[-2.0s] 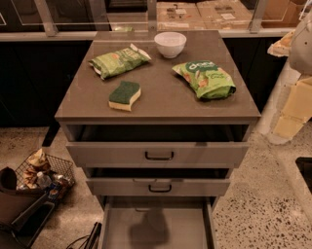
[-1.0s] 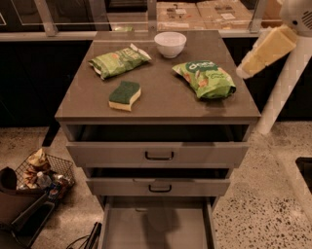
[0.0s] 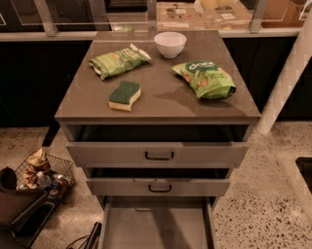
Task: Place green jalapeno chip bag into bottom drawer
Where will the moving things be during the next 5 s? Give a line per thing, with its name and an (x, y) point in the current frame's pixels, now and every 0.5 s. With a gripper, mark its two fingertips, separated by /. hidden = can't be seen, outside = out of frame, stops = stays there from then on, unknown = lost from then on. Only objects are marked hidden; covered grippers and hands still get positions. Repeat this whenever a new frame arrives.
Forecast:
green jalapeno chip bag: (119, 62) (119, 62) (119, 62) (119, 62) (119, 62) (119, 62) (119, 62) (119, 62) (118, 61) (115, 60) (112, 59)
robot gripper: (197, 11)/(205, 1) (186, 20)/(193, 8) (155, 44)/(161, 28) (126, 59)/(134, 45) (114, 65)/(122, 51) (109, 68)/(117, 53) (103, 74)/(112, 55) (101, 76)/(109, 57) (100, 76)/(107, 57) (99, 74)/(106, 57) (100, 70)/(105, 58)

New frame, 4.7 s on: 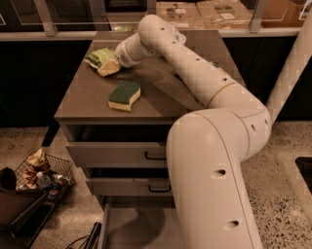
green jalapeno chip bag: (114, 60) (112, 58) (111, 58) (109, 58) (105, 58) (106, 46) (110, 33) (114, 52) (117, 71) (134, 108) (167, 142)
robot gripper: (99, 73)/(106, 57) (101, 69)/(105, 58) (101, 67)/(105, 59) (101, 65)/(105, 57) (100, 60)/(104, 53) (106, 49)/(110, 40) (114, 36)/(118, 26) (119, 57)/(125, 45) (124, 78)/(131, 64) (138, 114)/(146, 99) (170, 148)/(178, 135)

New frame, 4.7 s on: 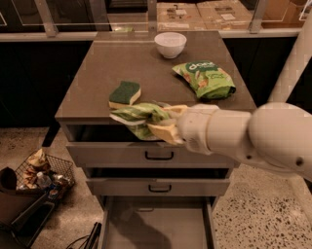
green jalapeno chip bag: (144, 121) (179, 153) (192, 175) (195, 191) (195, 198) (198, 209) (196, 220) (193, 227) (190, 227) (172, 228) (166, 232)
robot gripper: (148, 126)/(156, 111) (181, 158)/(189, 147) (194, 180)/(201, 170) (197, 196)/(203, 188) (196, 202)/(202, 194) (200, 212)/(204, 204) (198, 222)/(202, 214) (194, 228)/(198, 221) (191, 229)/(195, 221) (173, 230)/(177, 222) (167, 232)/(171, 222)

